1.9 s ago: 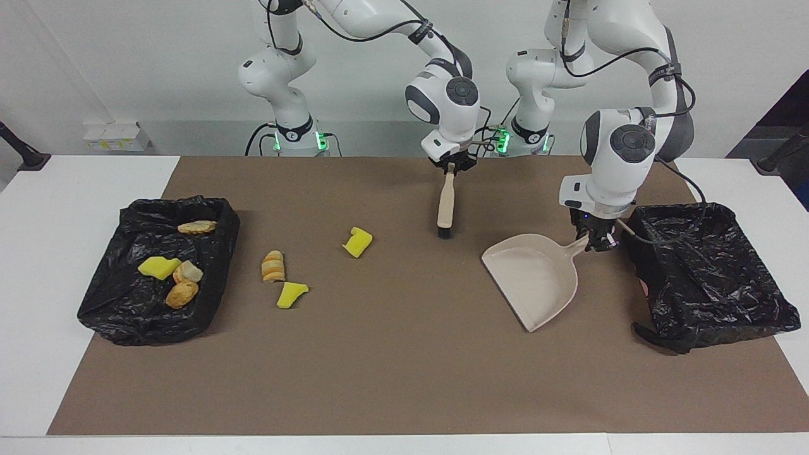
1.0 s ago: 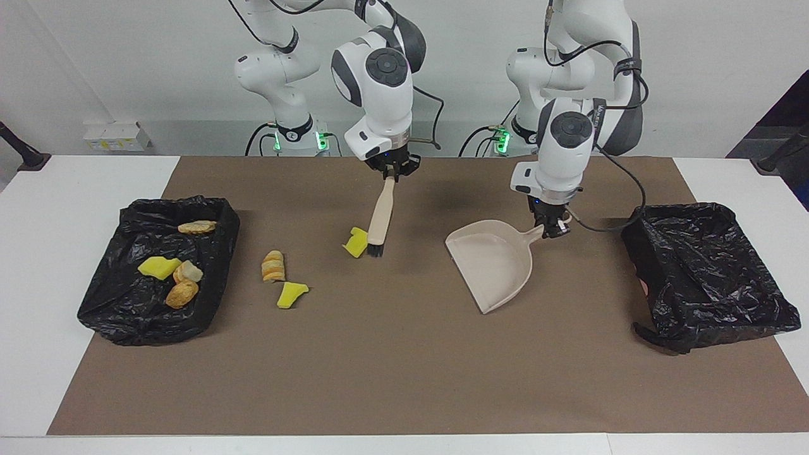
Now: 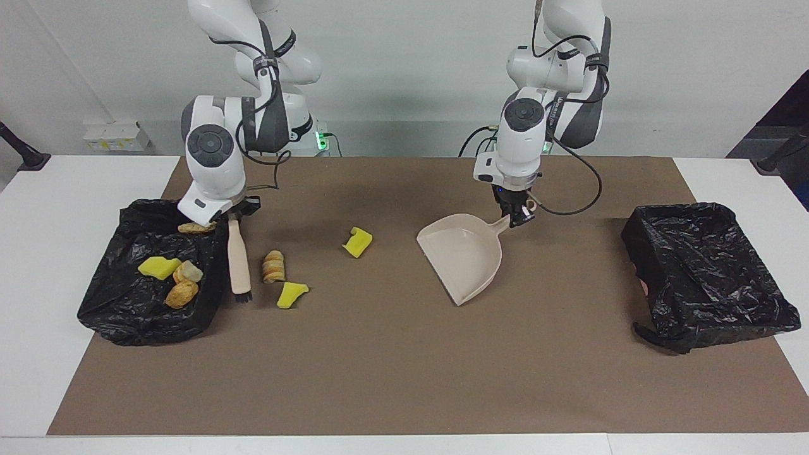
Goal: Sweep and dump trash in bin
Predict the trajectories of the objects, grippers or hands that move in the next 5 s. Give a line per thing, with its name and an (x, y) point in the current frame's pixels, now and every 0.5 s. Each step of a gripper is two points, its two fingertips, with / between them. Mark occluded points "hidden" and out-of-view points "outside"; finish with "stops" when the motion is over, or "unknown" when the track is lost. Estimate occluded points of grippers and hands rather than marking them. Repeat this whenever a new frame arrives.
beige hand brush: (238, 257) (261, 263) (308, 262) (354, 259) (394, 248) (421, 234) (409, 222) (367, 212) (363, 211) (392, 217) (428, 225)
beige dustpan: (463, 254) (460, 254) (454, 253) (453, 253) (453, 253) (453, 253) (459, 245) (473, 228) (470, 223) (462, 225) (460, 228)
notched yellow sponge piece: (358, 241) (358, 241) (358, 241) (372, 236) (389, 228) (390, 227) (391, 226) (391, 226) (395, 227) (406, 227) (462, 213)
yellow sponge wedge: (292, 294) (292, 294) (331, 289) (374, 287) (415, 277) (452, 261) (470, 249) (480, 234) (477, 230) (469, 231) (466, 238)
striped bread piece: (273, 267) (274, 265) (317, 262) (361, 259) (405, 250) (427, 243) (429, 237) (420, 234) (421, 235) (424, 236) (449, 247)
robot's left gripper: (506, 218)/(513, 226) (503, 218)/(510, 226) (496, 216)/(503, 224) (494, 216)/(501, 223) (494, 216)/(501, 223) (493, 216)/(501, 223) (503, 212)/(510, 220) (523, 201)/(527, 211) (519, 199)/(523, 208) (507, 199)/(511, 207) (503, 199)/(509, 207)
robot's right gripper: (228, 220)/(238, 219) (245, 230)/(255, 228) (295, 227)/(304, 225) (343, 224)/(352, 223) (380, 216)/(389, 214) (417, 201)/(426, 199) (398, 184)/(407, 182) (364, 175)/(373, 175) (355, 180)/(363, 181) (392, 186)/(400, 186) (426, 195)/(434, 194)

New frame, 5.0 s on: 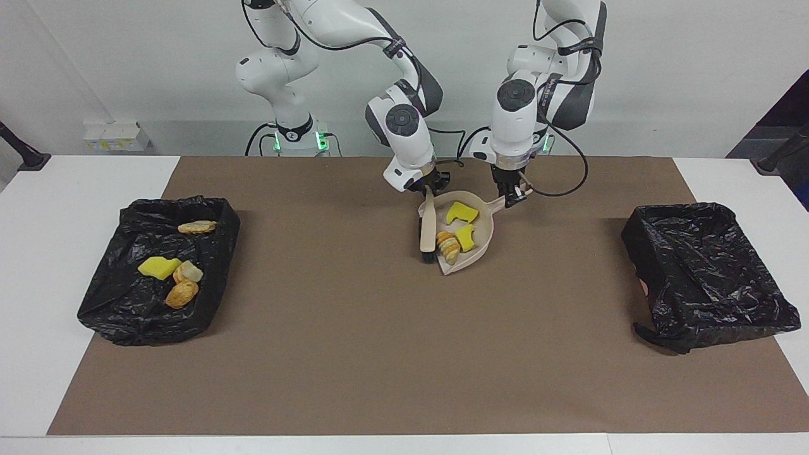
beige hand brush: (429, 225) (415, 216) (421, 207) (425, 195) (425, 188) stops
beige dustpan: (459, 227) (480, 245) (519, 255) (571, 254) (651, 232) (703, 207) (738, 209) (749, 216) (764, 222) (773, 228) (768, 218)
notched yellow sponge piece: (461, 212) (478, 228) (513, 240) (556, 239) (627, 220) (680, 199) (709, 202) (713, 211) (724, 212) (732, 218) (724, 205)
yellow sponge wedge: (465, 238) (491, 252) (535, 264) (589, 262) (664, 237) (720, 211) (750, 218) (743, 233) (725, 248) (706, 251) (716, 254)
striped bread piece: (447, 246) (475, 266) (524, 281) (584, 282) (667, 259) (719, 234) (736, 242) (731, 279) stops
robot's left gripper: (503, 199)/(508, 207) (519, 205)/(527, 213) (550, 210)/(561, 217) (591, 200)/(603, 206) (654, 171)/(668, 175) (717, 147)/(731, 150) (762, 146)/(778, 149) (782, 152)/(799, 157) outside outside (807, 152)/outside
robot's right gripper: (426, 195)/(434, 194) (414, 185)/(423, 185) (414, 177)/(423, 177) (418, 168)/(425, 168) (407, 161)/(428, 161) (386, 159)/(419, 157) (338, 168)/(376, 162) (245, 178)/(288, 170) (186, 172)/(232, 168) stops

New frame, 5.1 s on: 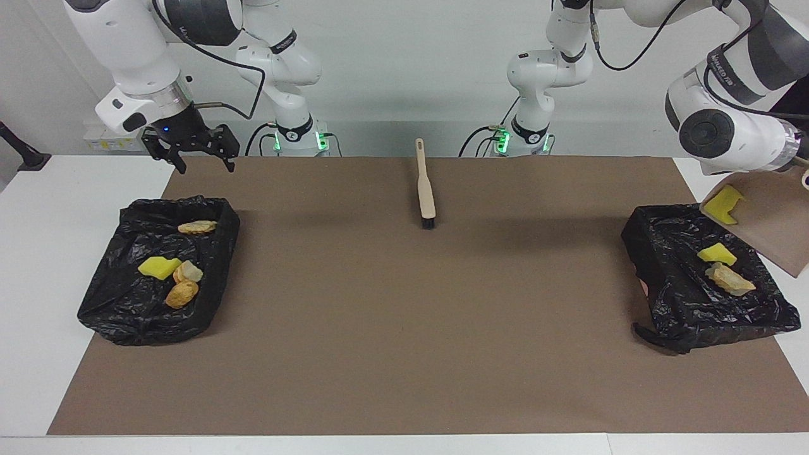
beige dustpan: (767, 217) (749, 210) (724, 209) (700, 215) (757, 215) (771, 241) (751, 236) (751, 230) (757, 231) (762, 231) (775, 223)
notched yellow sponge piece: (723, 203) (705, 197) (680, 196) (652, 210) (711, 211) (726, 227) (703, 224) (699, 227) (703, 231) (713, 224) (709, 226)
robot's left gripper: (805, 149)/outside outside (787, 138)/(804, 146) (732, 148)/(749, 153) (799, 143)/outside outside (764, 163)/(781, 171) (737, 177)/(754, 182) (778, 160)/(796, 166) (794, 168)/outside (803, 158)/outside

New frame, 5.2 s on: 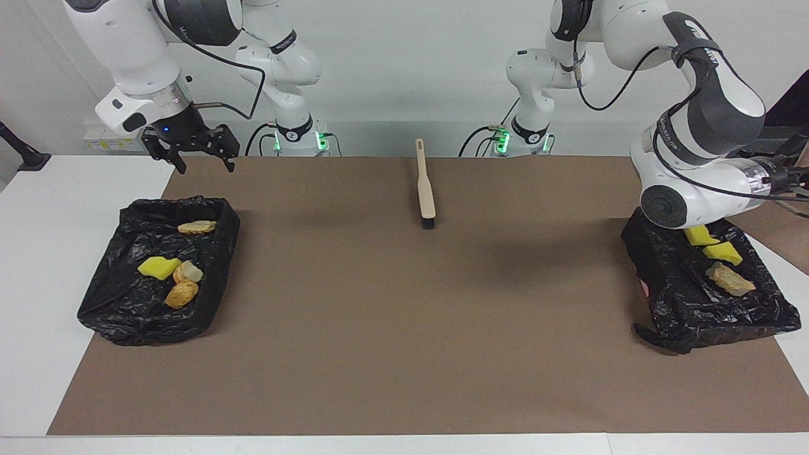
beige dustpan: (779, 221) (723, 241) (665, 261) (574, 280) (488, 291) (431, 296) (418, 293) stops
robot's left gripper: (800, 158)/outside (757, 169)/(775, 176) (673, 194)/(690, 196) (562, 212)/(577, 212) (457, 227)/(470, 225) (412, 241)/(424, 239) (405, 240)/(416, 239) (407, 245)/(439, 241) (484, 240)/(522, 235) (566, 218)/(606, 215) (620, 201)/(661, 201)

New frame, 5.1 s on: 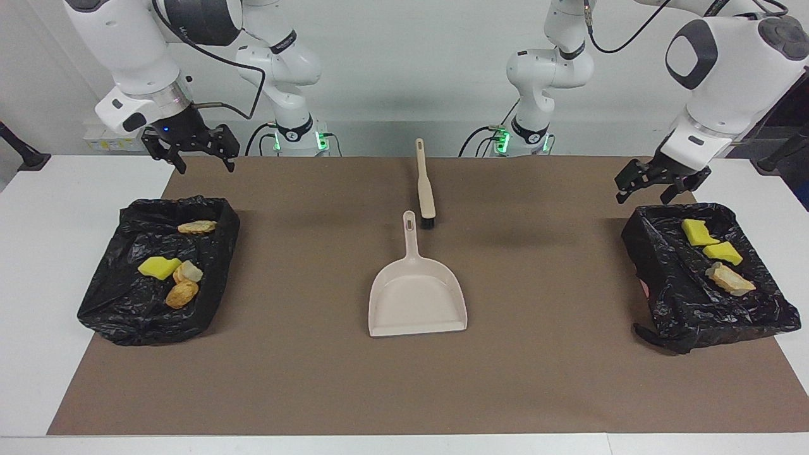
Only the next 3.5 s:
robot's left gripper: (625, 199)/(665, 199) (644, 174)/(687, 175) (644, 152)/(687, 152) (635, 142)/(679, 143) stops

